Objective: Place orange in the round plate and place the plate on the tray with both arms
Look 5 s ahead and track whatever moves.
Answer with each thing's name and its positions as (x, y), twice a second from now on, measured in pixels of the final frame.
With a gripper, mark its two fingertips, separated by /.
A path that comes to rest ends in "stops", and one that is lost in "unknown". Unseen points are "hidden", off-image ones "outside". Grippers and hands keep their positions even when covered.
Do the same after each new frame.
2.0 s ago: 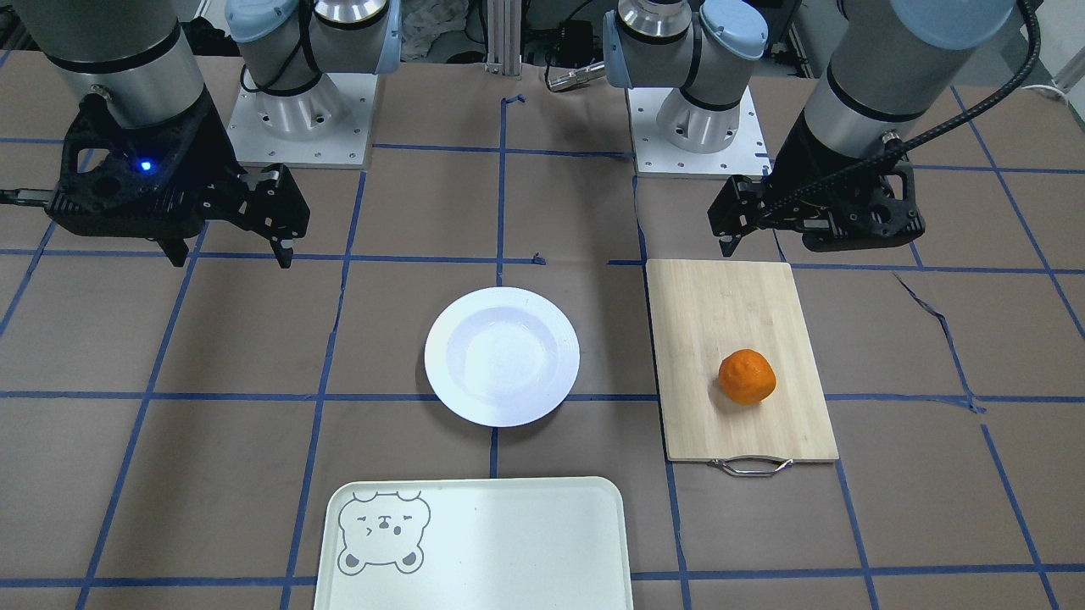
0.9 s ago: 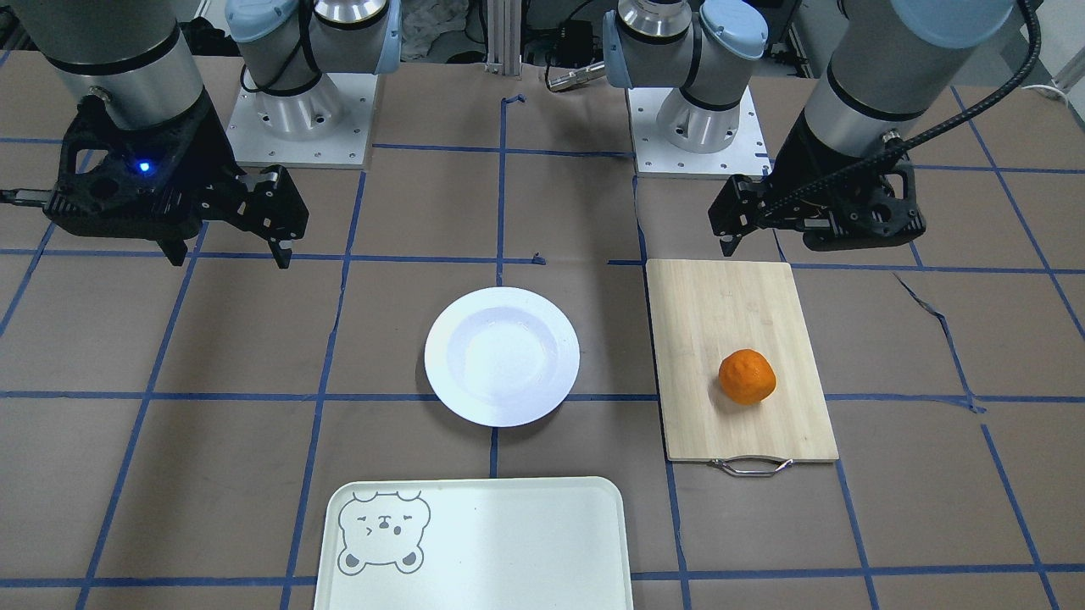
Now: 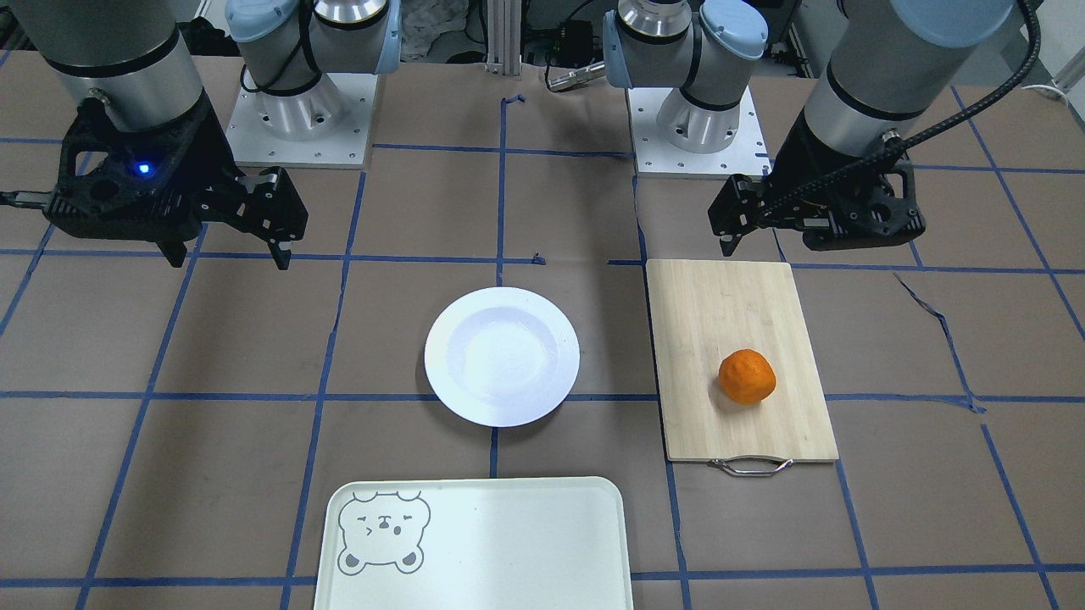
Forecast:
orange: (746, 376) (746, 376) (746, 376) (746, 376) (746, 376) (747, 378) (749, 383) (750, 390) (741, 413) (604, 390) (548, 367)
robot's left gripper: (806, 242)/(728, 248) (807, 242)/(729, 248) (814, 246)/(736, 253) (831, 300)/(759, 312) (799, 345)/(742, 359) (780, 360)/(728, 375) (772, 374)/(723, 388) (771, 394)/(730, 406) (739, 416)/(695, 431) (625, 394)/(582, 413) (544, 361)/(503, 379)

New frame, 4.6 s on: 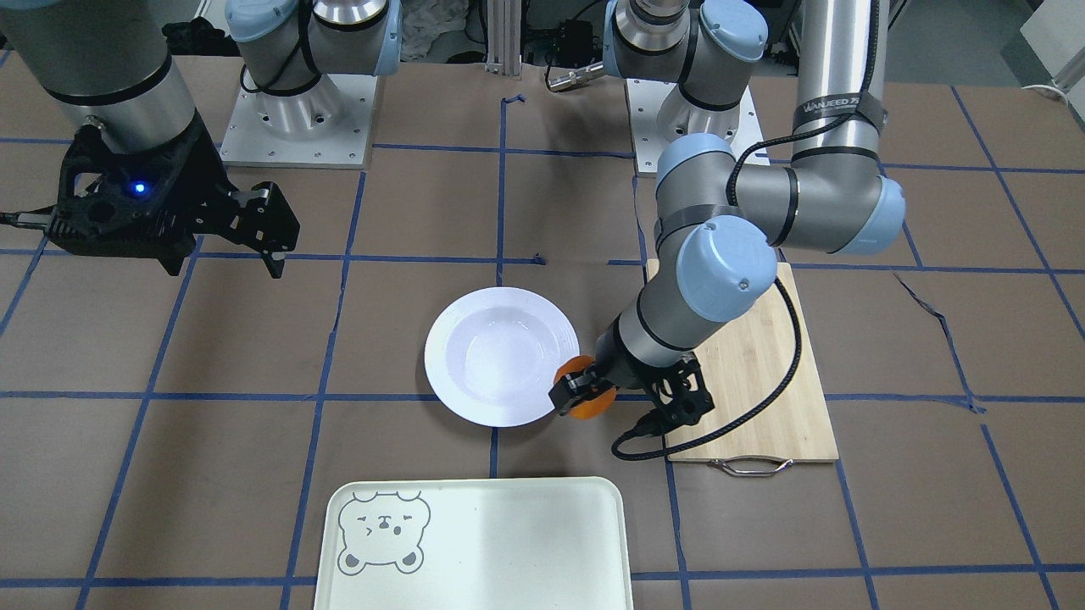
orange: (585, 386) (541, 364) (515, 349) (529, 354) (529, 354) (529, 354) (529, 354) (529, 354) (531, 355) stops
robot's left gripper: (610, 389)/(568, 408) (539, 358)/(499, 376) (528, 347)/(487, 366) (548, 364)/(494, 387) (652, 389)/(591, 405) (738, 331)/(670, 346) (789, 277)/(719, 293) (795, 238)/(721, 250) (796, 233)/(722, 244) stops
robot's right gripper: (277, 272)/(183, 269) (277, 272)/(184, 269) (279, 272)/(187, 269) (280, 274)/(188, 271) (326, 297)/(246, 298) (402, 341)/(339, 339) (454, 361)/(400, 358) (476, 365)/(424, 361) (480, 359)/(432, 355) (482, 351)/(450, 350) (475, 352)/(463, 351)

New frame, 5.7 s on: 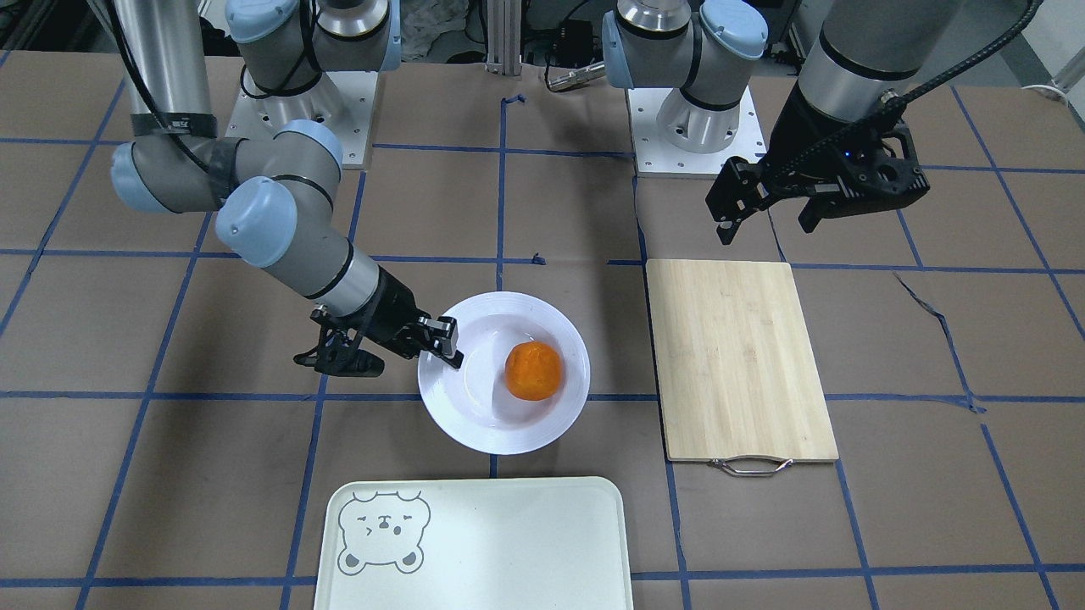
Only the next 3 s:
orange: (534, 369) (516, 466) (498, 562) (492, 593) stops
white round plate: (504, 373) (485, 464) (466, 555) (463, 587) stops
robot's right gripper: (460, 363)/(456, 363) (416, 439)/(412, 439) (404, 586)/(399, 586) (415, 582)/(401, 579) (376, 575)/(324, 569) (289, 422)/(200, 423) (274, 260)/(181, 261)

